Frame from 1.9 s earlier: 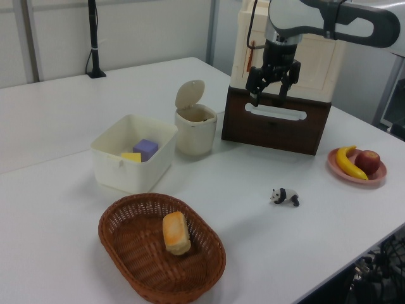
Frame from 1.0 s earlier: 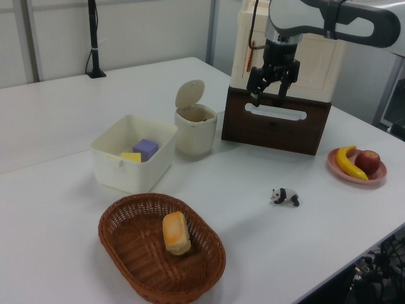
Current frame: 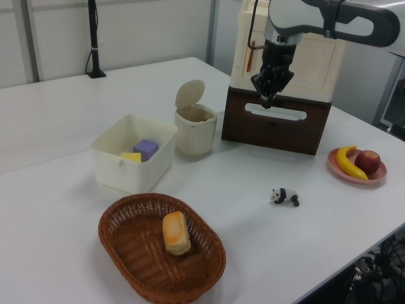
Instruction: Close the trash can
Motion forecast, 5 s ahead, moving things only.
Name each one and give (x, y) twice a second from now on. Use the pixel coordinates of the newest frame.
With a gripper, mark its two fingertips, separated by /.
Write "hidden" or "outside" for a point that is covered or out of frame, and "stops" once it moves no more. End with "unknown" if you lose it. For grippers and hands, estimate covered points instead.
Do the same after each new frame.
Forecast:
gripper: (266, 106)/(266, 106) (248, 93)/(248, 93) (223, 68)/(223, 68) (216, 63)/(216, 63) (206, 70)/(205, 70) (202, 72)/(201, 72) (198, 74)/(198, 74) (197, 71)/(196, 71) (196, 70)/(196, 70) (195, 73)/(195, 73) (194, 82)/(194, 82)

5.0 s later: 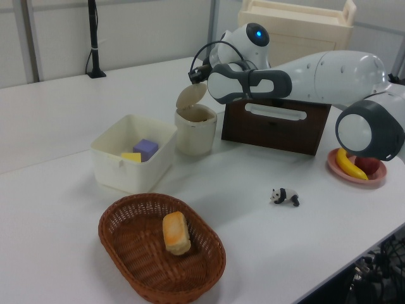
cream trash can lid: (191, 96) (191, 96) (192, 98) (193, 101) (194, 105) (195, 108) (196, 112) stops
gripper: (194, 82)/(194, 82) (194, 82)/(194, 82) (198, 85)/(198, 85) (199, 92)/(199, 92) (201, 98)/(201, 99) (203, 104)/(203, 104) (205, 111)/(204, 111) (205, 115)/(204, 115) (205, 113)/(204, 113) (221, 98)/(213, 102) (258, 109)/(237, 118)

